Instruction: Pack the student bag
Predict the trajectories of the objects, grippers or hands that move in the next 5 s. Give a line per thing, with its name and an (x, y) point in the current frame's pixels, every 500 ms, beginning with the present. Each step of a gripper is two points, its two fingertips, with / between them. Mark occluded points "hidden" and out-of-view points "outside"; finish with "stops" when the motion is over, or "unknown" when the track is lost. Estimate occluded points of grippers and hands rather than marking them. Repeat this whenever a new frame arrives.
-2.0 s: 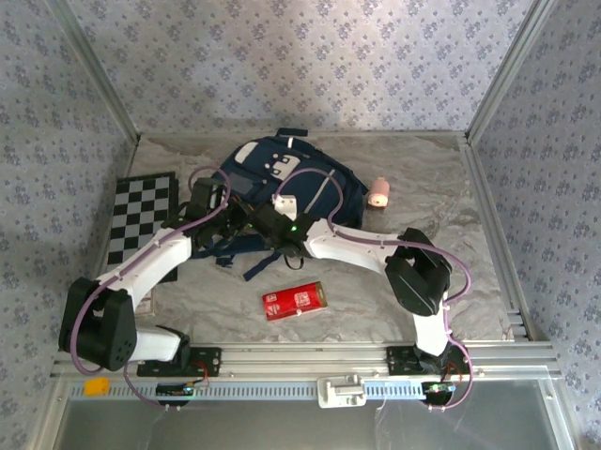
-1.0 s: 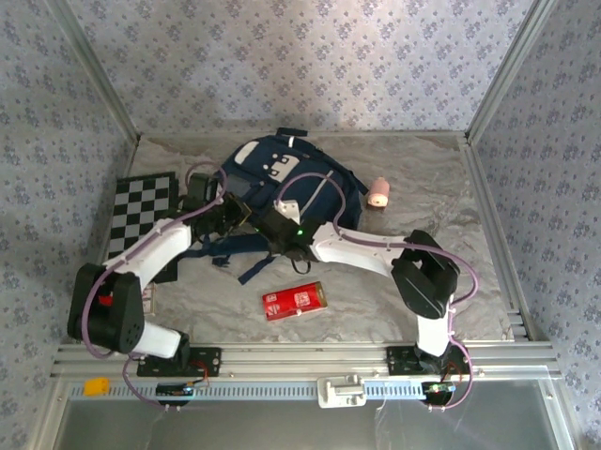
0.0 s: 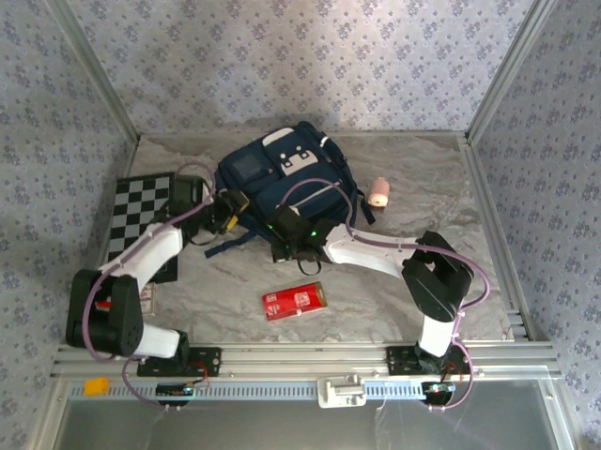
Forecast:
navy blue backpack: (286, 184) (285, 185) (285, 185) (282, 187) (281, 186) (281, 186) (280, 187) (279, 188) (276, 187) (272, 186) (271, 188)
robot's left gripper: (237, 217)/(246, 203) (265, 235)/(272, 220) (270, 231)/(270, 230) (246, 218)/(246, 218) (229, 208)/(237, 197) (253, 236)/(262, 218) (262, 235)/(265, 228) (252, 229)/(252, 229) (229, 215)/(232, 209) (256, 237)/(264, 220) (259, 234)/(263, 227)
robot's right gripper: (281, 247)/(281, 247) (280, 249)/(281, 249) (283, 249)/(283, 249) (306, 250)/(306, 250) (279, 248)/(279, 247) (279, 249)/(279, 249) (280, 248)/(280, 248) (293, 248)/(294, 248) (286, 244)/(286, 244) (282, 247)/(283, 247) (276, 247)/(277, 247)

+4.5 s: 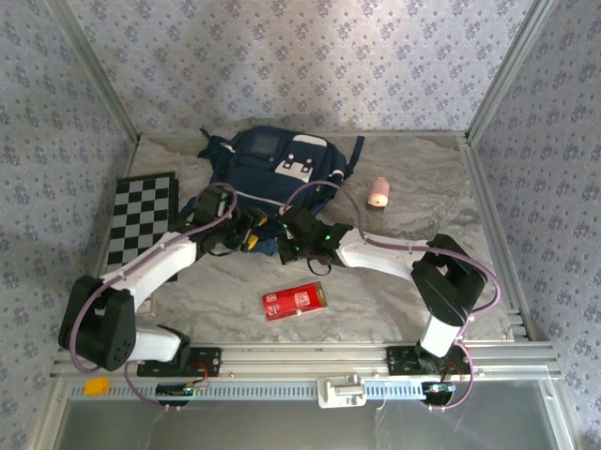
navy blue backpack: (272, 186) (271, 188) (269, 190) (268, 192) (265, 193) (266, 195) (267, 197) (269, 199) (268, 199) (271, 199) (277, 197)
robot's left gripper: (256, 237)/(263, 220) (259, 235)/(263, 226) (251, 227)/(251, 227) (229, 228)/(229, 228) (223, 232)/(226, 227) (230, 226)/(239, 215) (238, 233)/(247, 225) (238, 241)/(247, 233) (239, 244)/(248, 236) (231, 223)/(241, 217) (239, 218)/(254, 210)
robot's right gripper: (283, 247)/(283, 247) (276, 247)/(277, 247) (287, 241)/(287, 241) (313, 232)/(313, 232) (318, 223)/(319, 223) (296, 211)/(313, 211) (302, 203)/(319, 209) (302, 186)/(316, 193) (307, 189)/(308, 189) (314, 194)/(314, 194) (310, 198)/(310, 199)

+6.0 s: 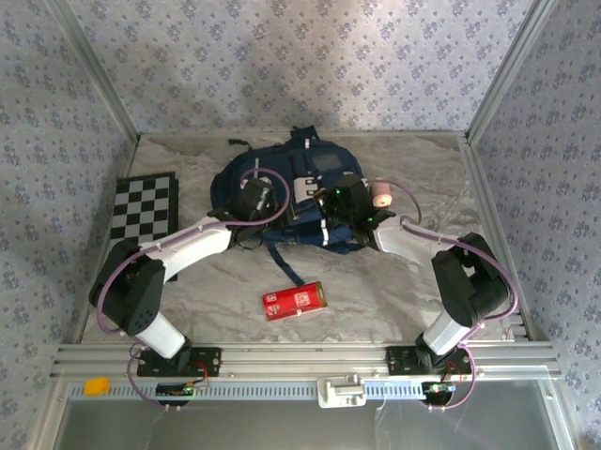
robot's left gripper: (269, 217)/(288, 212) (271, 230)/(298, 222) (272, 223)/(301, 214) (255, 223)/(275, 216) (260, 216)/(282, 210) (257, 221)/(276, 220) (267, 224)/(275, 223) (268, 226)/(276, 226) (270, 230)/(272, 230) (249, 223)/(249, 223) (273, 225)/(274, 225)
robot's right gripper: (316, 198)/(316, 198) (312, 197)/(312, 197) (309, 196)/(309, 197) (308, 196)/(308, 196) (308, 197)/(308, 197) (308, 198)/(308, 198) (308, 199)/(308, 199) (308, 199)/(308, 199) (309, 199)/(309, 199) (320, 187)/(320, 187) (312, 177)/(319, 191)

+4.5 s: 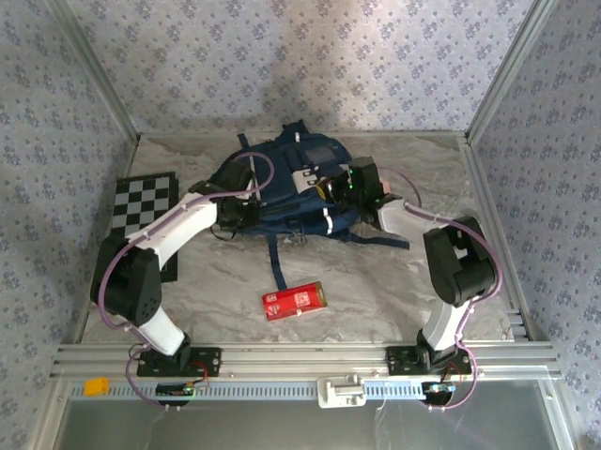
robot's left gripper: (249, 223)/(250, 223) (273, 225)/(274, 225) (275, 225)/(276, 225) (254, 233)/(254, 233) (268, 234)/(268, 234) (273, 235)/(273, 235) (272, 235)/(273, 235) (249, 237)/(249, 237) (259, 237)/(259, 237) stops
robot's right gripper: (320, 186)/(320, 186) (311, 178)/(319, 192) (286, 207)/(290, 214) (300, 211)/(300, 211) (312, 194)/(320, 204) (295, 220)/(303, 232) (297, 225)/(297, 225) (324, 207)/(324, 208) (318, 206)/(328, 219) (284, 217)/(291, 230) (289, 213)/(290, 214)

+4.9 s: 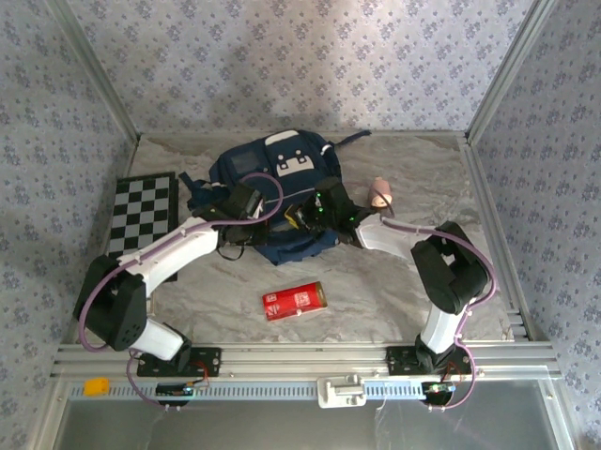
robot's left gripper: (261, 235)/(262, 235) (251, 226)/(251, 226) (239, 213)/(240, 213) (243, 219)/(257, 220) (267, 229)/(284, 234) (272, 221)/(294, 227) (271, 220)/(295, 229) (278, 217)/(300, 231) (303, 215)/(320, 230) (309, 217)/(314, 222) (310, 197)/(310, 197)
robot's right gripper: (288, 214)/(289, 215) (302, 206)/(303, 207) (300, 211)/(301, 213) (325, 209)/(343, 218) (372, 192)/(404, 200) (368, 194)/(396, 198) (370, 200)/(389, 202) (375, 200)/(393, 202) (376, 206)/(394, 209) stops

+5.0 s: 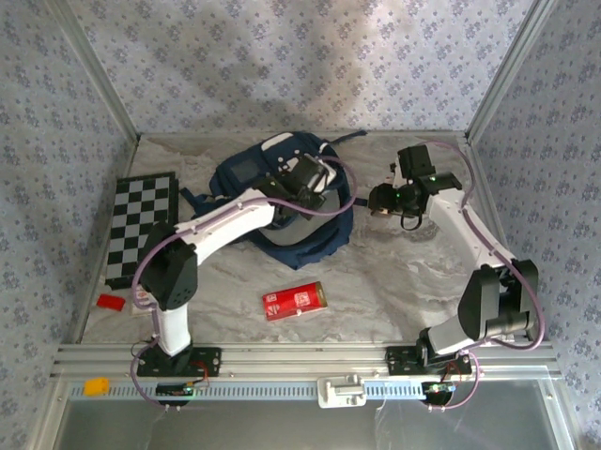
small pink case: (380, 200) (354, 204) hidden (309, 205) (309, 205) hidden hidden (314, 207) (314, 207) hidden hidden
robot's left gripper: (309, 196)/(310, 196) (305, 166)/(306, 166) (295, 160)/(296, 160) (298, 162)/(299, 162) (308, 171)/(309, 172) (292, 193)/(309, 197) (257, 210)/(274, 206) (277, 224)/(300, 237) (288, 211)/(312, 218) (232, 216)/(246, 206) (246, 224)/(252, 216)
robot's right gripper: (374, 204)/(393, 208) (315, 205)/(333, 204) (298, 196)/(319, 193) (306, 205)/(328, 203) (330, 196)/(351, 199) (348, 205)/(369, 212) (330, 218)/(347, 224) (329, 205)/(341, 210) (347, 186)/(354, 191) (323, 212)/(339, 220) (324, 213)/(332, 218)

